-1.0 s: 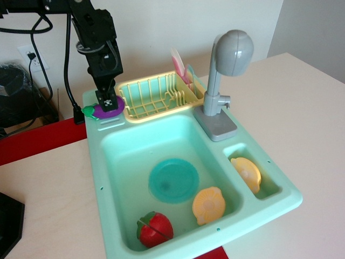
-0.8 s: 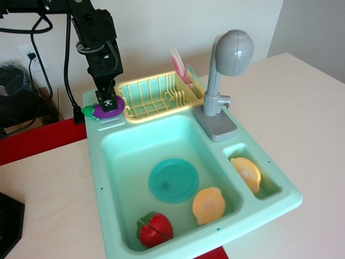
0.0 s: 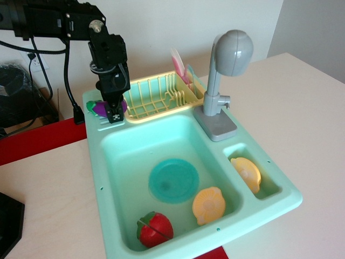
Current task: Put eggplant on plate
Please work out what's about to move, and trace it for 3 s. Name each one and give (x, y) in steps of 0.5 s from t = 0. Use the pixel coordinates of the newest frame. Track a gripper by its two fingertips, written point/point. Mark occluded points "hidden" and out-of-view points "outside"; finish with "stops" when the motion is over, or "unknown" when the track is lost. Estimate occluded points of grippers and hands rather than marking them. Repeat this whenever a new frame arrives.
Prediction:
purple toy eggplant: (107, 108) (110, 110) (136, 111) (162, 148) (171, 179) (175, 181) (167, 167)
teal round plate: (174, 181) (174, 181) (174, 181) (174, 181) (174, 181) (180, 176) (175, 174)
black robot gripper: (116, 122)/(112, 106) (122, 122)/(118, 108) (147, 125)/(144, 110) (174, 166)/(172, 150) (188, 202)/(185, 182) (191, 205)/(189, 185) (170, 181)/(169, 165)

